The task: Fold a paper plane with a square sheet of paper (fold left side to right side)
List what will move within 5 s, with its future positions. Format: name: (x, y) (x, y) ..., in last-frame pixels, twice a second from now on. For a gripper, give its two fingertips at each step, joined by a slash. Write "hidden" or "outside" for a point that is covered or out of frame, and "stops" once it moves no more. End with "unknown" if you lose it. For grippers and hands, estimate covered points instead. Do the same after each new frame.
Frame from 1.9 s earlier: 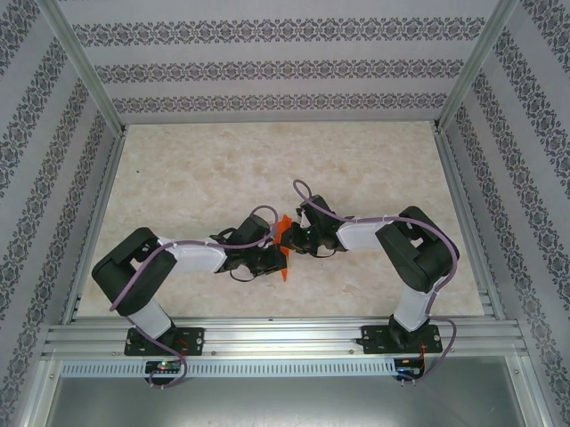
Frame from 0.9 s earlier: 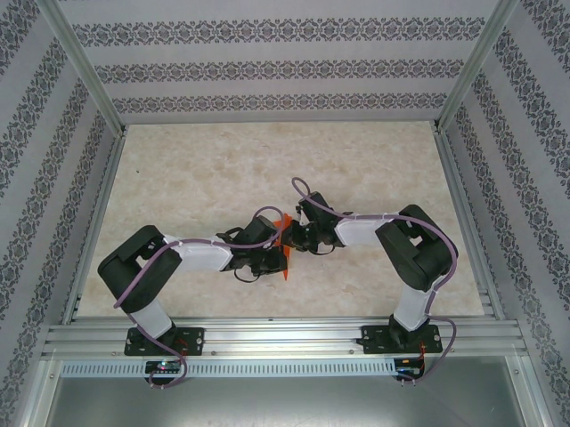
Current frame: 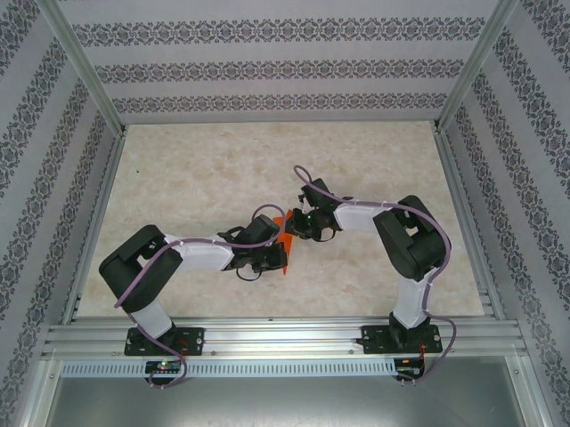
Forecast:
robot's left gripper: (284, 264)/(284, 264) (284, 264)/(284, 264) (284, 264)/(284, 264) (284, 264)/(284, 264) (284, 264)/(284, 264) (284, 264)/(285, 264) (284, 264)/(285, 264) (281, 267)/(284, 267) (257, 226)/(266, 223) (228, 236)/(238, 231) (227, 239)/(236, 234)
robot's right gripper: (287, 232)/(289, 233) (289, 224)/(292, 225) (297, 209)/(299, 210) (299, 210)/(301, 211) (282, 242)/(284, 243) (285, 238)/(287, 239) (292, 215)/(294, 215) (299, 206)/(304, 207) (304, 210)/(315, 212) (287, 242)/(301, 243) (312, 232)/(312, 232)

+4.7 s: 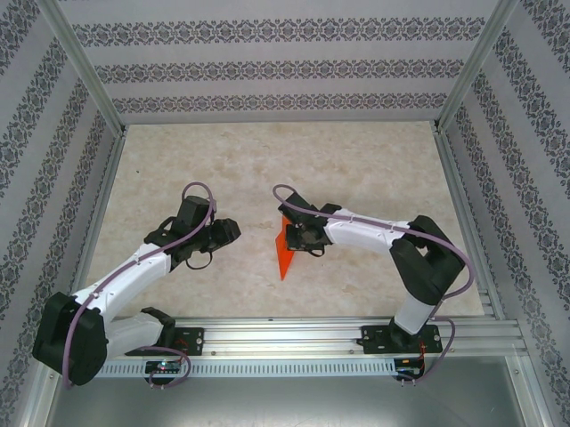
orange paper plane: (287, 244) (289, 242) (292, 241) (294, 235) (295, 227) (296, 219) (296, 211) (296, 208) stops
robot's left gripper: (228, 237)/(237, 232) (226, 239)/(236, 234) (220, 240)/(236, 232) (217, 241)/(236, 232) (214, 242)/(236, 233) (210, 244)/(237, 233) (209, 242)/(236, 233) (209, 243)/(237, 233) (208, 243)/(237, 234) (188, 225)/(215, 210) (143, 205)/(176, 192)
robot's right gripper: (295, 244)/(298, 244) (323, 226)/(328, 227) (293, 243)/(309, 239) (291, 253)/(308, 244) (298, 252)/(307, 247) (304, 241)/(304, 241) (297, 216)/(297, 216) (296, 220)/(299, 220) (293, 219)/(302, 218) (307, 188)/(325, 187) (375, 191)/(408, 198)

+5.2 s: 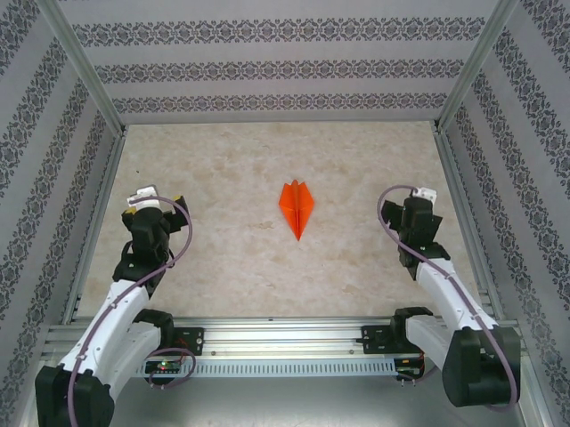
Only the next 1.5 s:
robot's left gripper: (140, 208)/(175, 199) (147, 209)/(179, 204) (153, 203)/(185, 201) (161, 202)/(192, 200)
robot's right gripper: (391, 203)/(423, 214) (377, 193)/(408, 197) (378, 188)/(408, 191) (377, 188)/(407, 191)

